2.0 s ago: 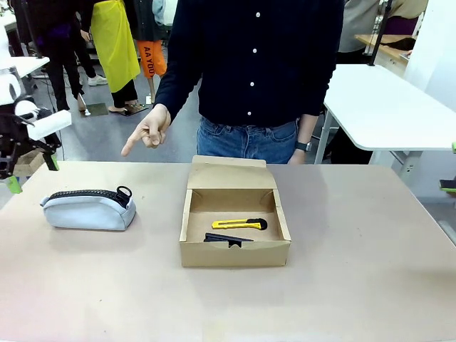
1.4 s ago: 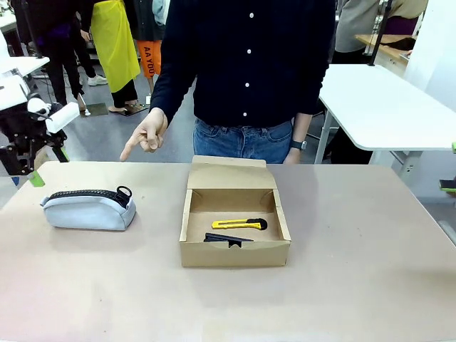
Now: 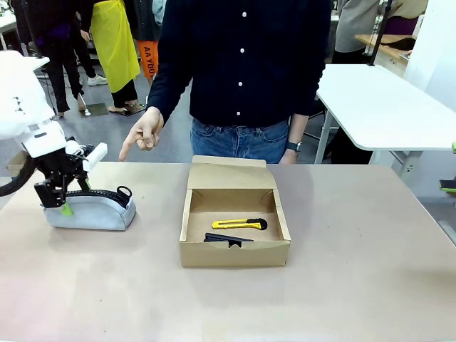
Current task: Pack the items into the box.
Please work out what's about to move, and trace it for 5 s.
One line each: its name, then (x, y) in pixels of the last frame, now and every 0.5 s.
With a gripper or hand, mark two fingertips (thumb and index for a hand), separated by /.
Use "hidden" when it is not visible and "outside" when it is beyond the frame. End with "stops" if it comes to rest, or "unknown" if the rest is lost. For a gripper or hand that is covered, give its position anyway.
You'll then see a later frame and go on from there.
light blue pencil case: (89, 210) (89, 210) (88, 210) (87, 210) (81, 205) (57, 170) (80, 170) (141, 176) (182, 181) (211, 185) (230, 198)
hand on the left: (149, 145)/(120, 159) (160, 148)/(149, 158) outside outside outside outside outside outside outside outside outside
hand on the right: (279, 170)/(283, 180) (275, 170)/(279, 181) (275, 169)/(279, 180) (275, 168)/(280, 178) (274, 167)/(279, 177) (271, 166)/(277, 177) (273, 168)/(278, 178) (282, 169)/(286, 179) (286, 169)/(290, 179) stops
robot's left gripper: (68, 215)/(88, 193) (78, 221)/(94, 199) (81, 218)/(93, 202) (83, 211)/(88, 204) (74, 206)/(78, 201) (42, 161)/(45, 156) (52, 174)/(56, 169) (111, 179)/(113, 175) (214, 178)/(214, 174) (223, 185)/(223, 180) (226, 196)/(227, 192)

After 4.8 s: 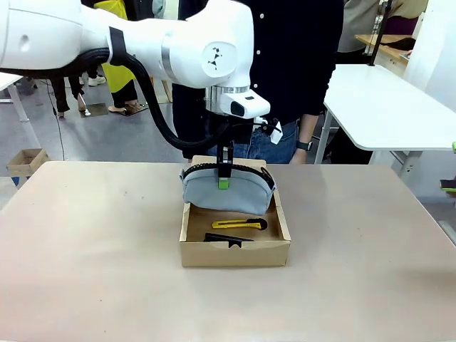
light blue pencil case: (228, 188) (234, 213) (235, 216) (234, 219) stops
hand on the right: (289, 168)/(294, 179) (289, 168)/(294, 179) (289, 168)/(294, 179) (288, 168)/(292, 179) (287, 168)/(291, 178) (286, 167)/(290, 178) (286, 167)/(290, 178) (285, 167)/(290, 178) (285, 167)/(289, 178) (283, 167)/(288, 178) (278, 117)/(276, 130)
robot's left gripper: (224, 188)/(225, 184) (230, 211)/(231, 206) (232, 215)/(232, 211) (232, 215)/(232, 206) (232, 213)/(233, 200) (231, 197)/(235, 180) (170, 134)/(178, 126) (42, 145)/(62, 160) outside/(17, 219) (1, 188)/(23, 207) (1, 189)/(23, 208)

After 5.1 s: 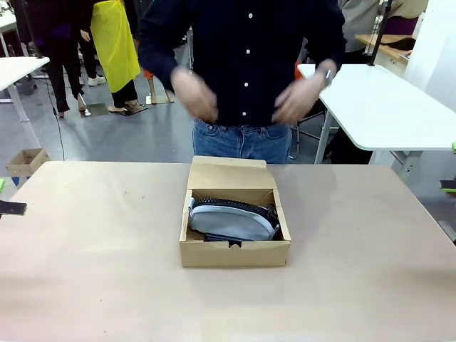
hand on the left: (214, 102)/(215, 118) (213, 89)/(199, 71) (227, 162)/(217, 168) (230, 177)/(218, 188) (228, 174)/(216, 186) (215, 144)/(210, 155) (199, 146)/(197, 156) (191, 163)/(187, 172) outside outside outside
hand on the right: (276, 104)/(274, 118) (269, 84)/(280, 67) (243, 160)/(255, 170) (237, 173)/(248, 189) (235, 171)/(247, 187) (264, 140)/(266, 152) (273, 144)/(274, 155) (268, 164)/(272, 175) (270, 165)/(274, 176) (272, 167)/(276, 177) (275, 168)/(280, 178)
robot's left gripper: (1, 189)/(23, 208) (1, 189)/(23, 208) (1, 189)/(23, 208) (1, 189)/(23, 208) (61, 173)/(76, 194) (142, 184)/(145, 208) (145, 179)/(147, 204) (173, 158)/(172, 185) (190, 159)/(188, 185) (198, 159)/(196, 184) (204, 157)/(203, 178)
robot's right gripper: (440, 185)/(453, 148) (440, 185)/(453, 148) (440, 185)/(453, 148) (440, 185)/(453, 148) (390, 188)/(388, 159) (324, 195)/(316, 174) (321, 191)/(312, 171) (290, 186)/(282, 168) (274, 186)/(267, 167) (262, 185)/(258, 166) (260, 178)/(257, 161)

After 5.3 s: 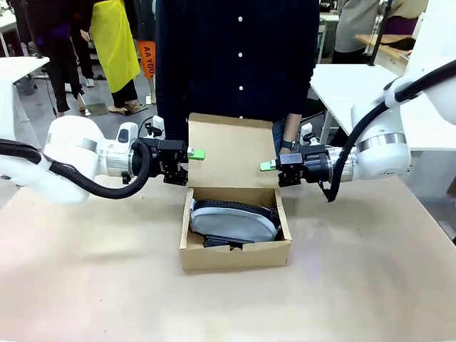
cardboard box with hinged lid: (234, 196) (234, 201) (233, 201) (233, 204) (234, 212) (235, 221) (236, 230) stops
hand on the right: (279, 168)/(284, 179) (284, 167)/(288, 177) (288, 167)/(292, 178) (290, 167)/(294, 178) (290, 167)/(293, 178) stops
robot's left gripper: (204, 157)/(204, 176) (201, 156)/(202, 174) (201, 155)/(202, 174) (199, 159)/(203, 169) (191, 171)/(197, 167) (179, 191)/(189, 180) (133, 193)/(146, 180) (158, 153)/(163, 144) (212, 193)/(212, 182) (213, 211)/(214, 195) (207, 214)/(209, 195)
robot's right gripper: (262, 181)/(260, 166) (269, 175)/(270, 166) (269, 176)/(270, 168) (259, 170)/(263, 171) (261, 162)/(271, 178) (278, 179)/(292, 202) (310, 170)/(324, 193) (290, 150)/(293, 166) (259, 180)/(261, 196) (261, 198)/(267, 217) (261, 192)/(270, 212)

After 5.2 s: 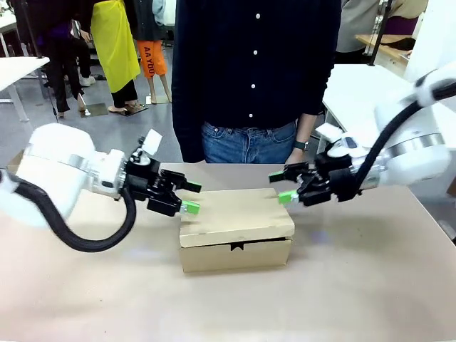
cardboard box with hinged lid: (236, 230) (236, 230) (236, 230) (236, 230) (236, 230) (236, 215) (236, 210) (244, 206) stops
hand on the left: outside outside outside outside (199, 164)/(195, 180) (237, 148)/(235, 172) (187, 210)/(219, 239) (189, 173)/(200, 199) (203, 169)/(198, 183) (213, 178)/(201, 183) (215, 175)/(206, 182)
hand on the right: (286, 167)/(290, 178) (284, 167)/(289, 178) (284, 167)/(288, 178) (273, 153)/(272, 160) (278, 160)/(274, 174) (302, 197)/(296, 226) (257, 164)/(246, 180) (291, 166)/(282, 186) (287, 171)/(286, 188) (271, 173)/(277, 187) (270, 173)/(277, 188)
robot's left gripper: (195, 207)/(198, 186) (120, 177)/(130, 167) (44, 159)/(61, 173) (49, 155)/(69, 168) stops
robot's right gripper: (273, 174)/(282, 192) (351, 149)/(362, 145) (405, 166)/(411, 153) (401, 165)/(408, 153) stops

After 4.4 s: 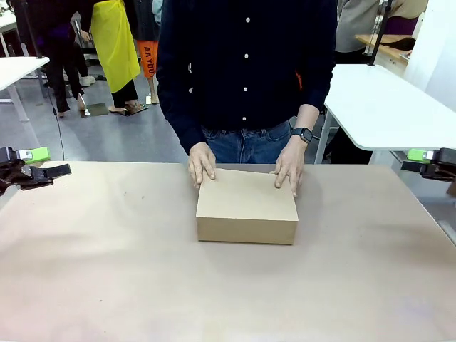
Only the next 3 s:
hand on the left: (213, 178)/(199, 183) (215, 176)/(205, 182) (217, 173)/(210, 181) (217, 166)/(211, 173) (202, 157)/(195, 160) outside outside
hand on the right: (271, 172)/(277, 187) (270, 173)/(277, 188) (269, 174)/(277, 189) (270, 171)/(291, 181) (259, 155)/(266, 160) (274, 166)/(280, 177) (276, 167)/(281, 177)

